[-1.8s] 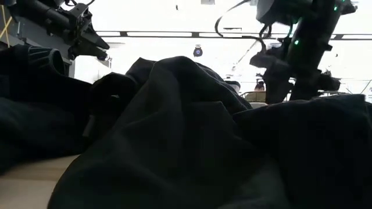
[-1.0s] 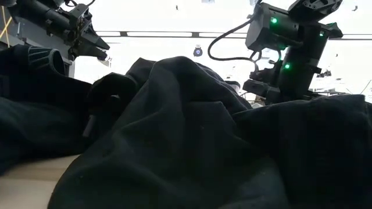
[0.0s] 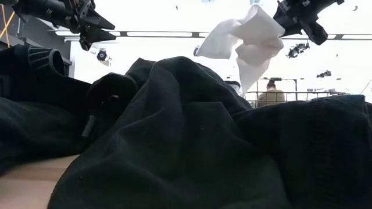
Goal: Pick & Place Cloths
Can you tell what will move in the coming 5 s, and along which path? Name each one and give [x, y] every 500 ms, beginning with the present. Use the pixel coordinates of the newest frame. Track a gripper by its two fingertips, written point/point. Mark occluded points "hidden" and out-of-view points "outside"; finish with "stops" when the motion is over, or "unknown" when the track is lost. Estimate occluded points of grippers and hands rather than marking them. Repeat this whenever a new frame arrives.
white sock: [247, 44] [263, 58] [278, 82] [282, 103] [282, 109] [283, 109] [283, 109] hidden hidden hidden hidden
robot's right gripper: [261, 38]/[261, 38] [273, 44]/[273, 44] [289, 69]/[289, 69] [287, 97]/[288, 97] [282, 101]/[286, 100] [269, 84]/[282, 87] [257, 78]/[266, 82] [255, 121]/[257, 119] [245, 151]/[250, 148] [254, 138]/[254, 138] [226, 50]/[227, 50]

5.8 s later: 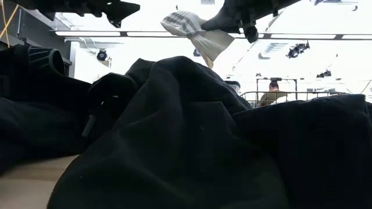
white cloth with grey stripes: [198, 35] [170, 36] [159, 34] [159, 32] [152, 37] [117, 56] [96, 80] hidden hidden hidden hidden
robot's left gripper: [138, 7]/outside [159, 13]/[151, 1] [158, 29]/[149, 19] [154, 28]/[152, 27] [150, 34]/[149, 34] [116, 49]/[116, 49] [90, 72]/[91, 72] [81, 94]/[82, 94] [81, 97]/[88, 99] [83, 90]/[92, 92] [75, 94]/[76, 94]
robot's right gripper: [204, 29]/[204, 29] [181, 34]/[181, 34] [164, 24]/[164, 24] [163, 21]/[163, 22] [164, 8]/[170, 18] [172, 7]/[180, 20] [172, 7]/[180, 21] [172, 8]/[181, 21] [173, 11]/[182, 24] stops

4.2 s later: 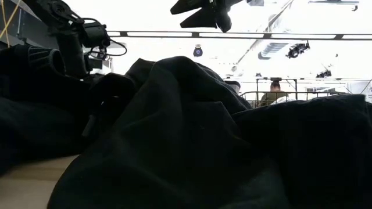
robot's left gripper: [81, 96]/[89, 99] [75, 91]/[80, 93] [76, 98]/[76, 98] [78, 112]/[78, 112] [86, 99]/[87, 99] [81, 65]/[81, 64] [20, 41]/[18, 40] [18, 57]/[4, 49] [59, 96]/[17, 85] [55, 111]/[27, 107] [49, 91]/[49, 91]
robot's right gripper: [173, 11]/[182, 24] [174, 13]/[182, 26] [174, 13]/[183, 26] [175, 16]/[184, 29] [175, 16]/[184, 29] [187, 26]/[195, 38] [216, 12]/[223, 27] [223, 8]/[229, 24] stops

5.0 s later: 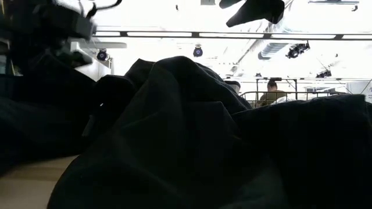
black sock with grey markings: [45, 84] [96, 57] [136, 34] [166, 21] [168, 25] [163, 26] [191, 27] [248, 43] [273, 72] [286, 88] [278, 105]
robot's left gripper: [49, 91]/[49, 91] [117, 14]/[117, 14] outside outside outside outside outside outside outside [128, 2]/outside [119, 11]/[117, 3]
robot's right gripper: [223, 7]/[229, 24] [218, 7]/[226, 21] outside outside outside outside outside [234, 21]/[234, 21] [268, 56]/[268, 56] [282, 75]/[282, 75] [271, 106]/[271, 106]

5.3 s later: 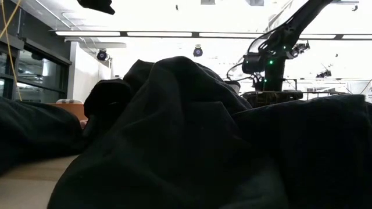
robot's left gripper: [114, 14]/[111, 4] [110, 11]/[108, 0] [110, 11]/[108, 0] [109, 13]/[106, 2] [107, 15]/[104, 5] [107, 15]/[104, 5] [107, 15]/[104, 5] [106, 16]/[103, 6] [106, 17]/[101, 7] stops
robot's right gripper: [269, 119]/[269, 119] [261, 108]/[266, 108] [256, 86]/[272, 90] [259, 66]/[271, 74] [296, 58]/[304, 68] [365, 47]/[349, 64] outside outside outside outside outside

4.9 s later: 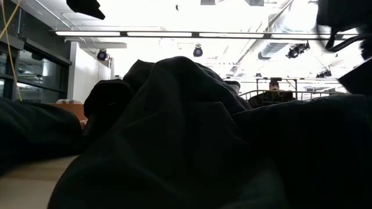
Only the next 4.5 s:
grey-blue cloth: hidden [334, 110] [291, 49] [227, 3] hidden hidden hidden [182, 15] [190, 63] hidden
large black garment: [209, 145] [199, 145] [204, 148] stops
robot's right gripper: outside [355, 88]/[352, 89] [293, 20]/[292, 22] outside outside outside outside outside [195, 59]/[196, 59] [197, 81]/[198, 81]

